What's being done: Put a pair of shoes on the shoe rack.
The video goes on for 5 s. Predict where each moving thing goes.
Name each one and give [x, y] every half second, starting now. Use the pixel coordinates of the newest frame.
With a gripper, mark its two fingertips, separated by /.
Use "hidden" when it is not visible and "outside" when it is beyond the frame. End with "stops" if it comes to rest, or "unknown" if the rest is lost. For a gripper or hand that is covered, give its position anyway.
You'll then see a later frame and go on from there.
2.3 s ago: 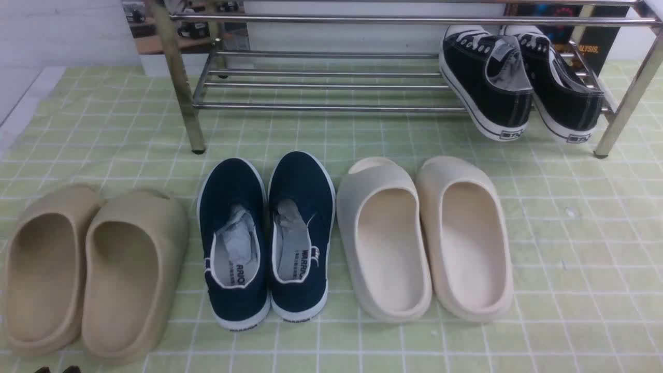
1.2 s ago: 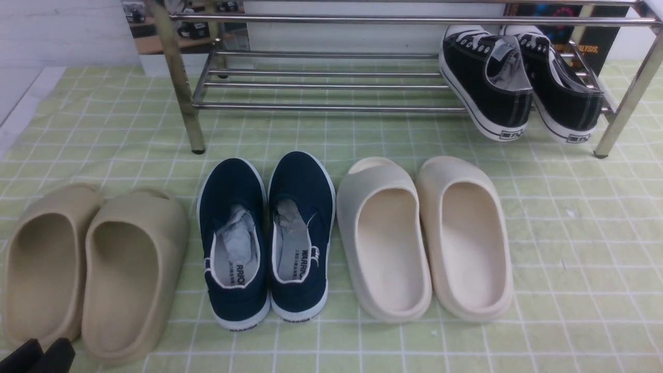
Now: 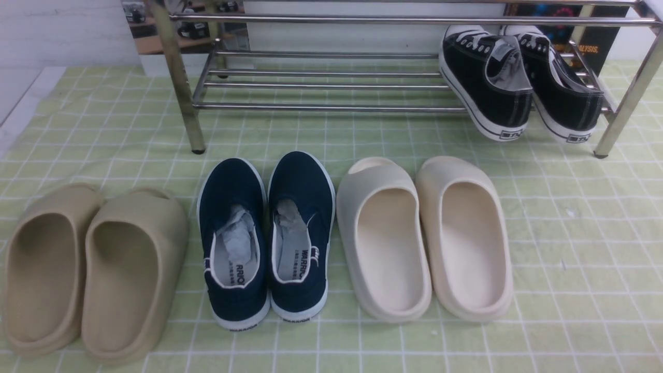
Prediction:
navy canvas shoe: [234, 243] [234, 243] [234, 243] [248, 210] [271, 154] [290, 107] [288, 96] [287, 85] stops
navy canvas shoe: [300, 235] [300, 235] [300, 235] [300, 235] [300, 235] [300, 235] [300, 235] [300, 235] [309, 217] [325, 187] [340, 157]
robot's left gripper: outside outside [188, 274]/[202, 267] [212, 268]/[231, 263] [226, 169]/[228, 169] [275, 106]/[276, 105] [271, 82]/[278, 80] [248, 57]/[275, 54] [269, 222]/[297, 220] [272, 227]/[272, 227] [325, 150]/[325, 150]

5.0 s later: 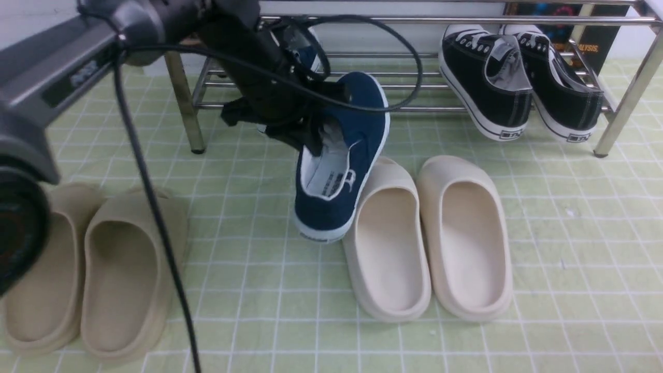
navy canvas shoe: [340, 157] [344, 126] [348, 95] [350, 84] stops
robot's left gripper: [325, 150]/[325, 150] [349, 95]/[349, 95] [343, 73]/[347, 72] [327, 53]/[356, 44] [371, 137]/[371, 137] [368, 139]/[368, 139] [376, 109]/[376, 109] [284, 79]/[284, 79] [152, 206]/[152, 206] [110, 293]/[110, 293] [32, 327]/[32, 327]

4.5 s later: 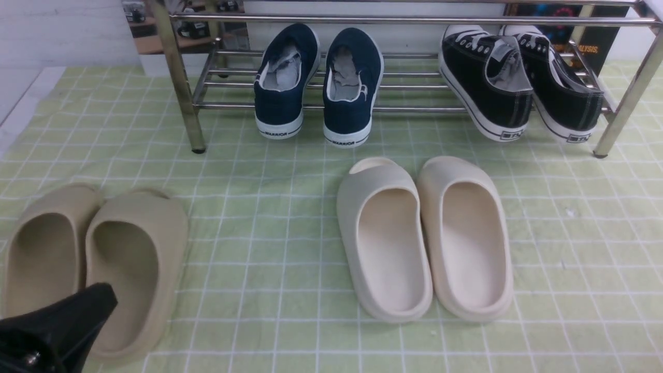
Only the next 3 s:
robot's left gripper: [110, 293]/[110, 293] [32, 327]/[32, 327] outside stops

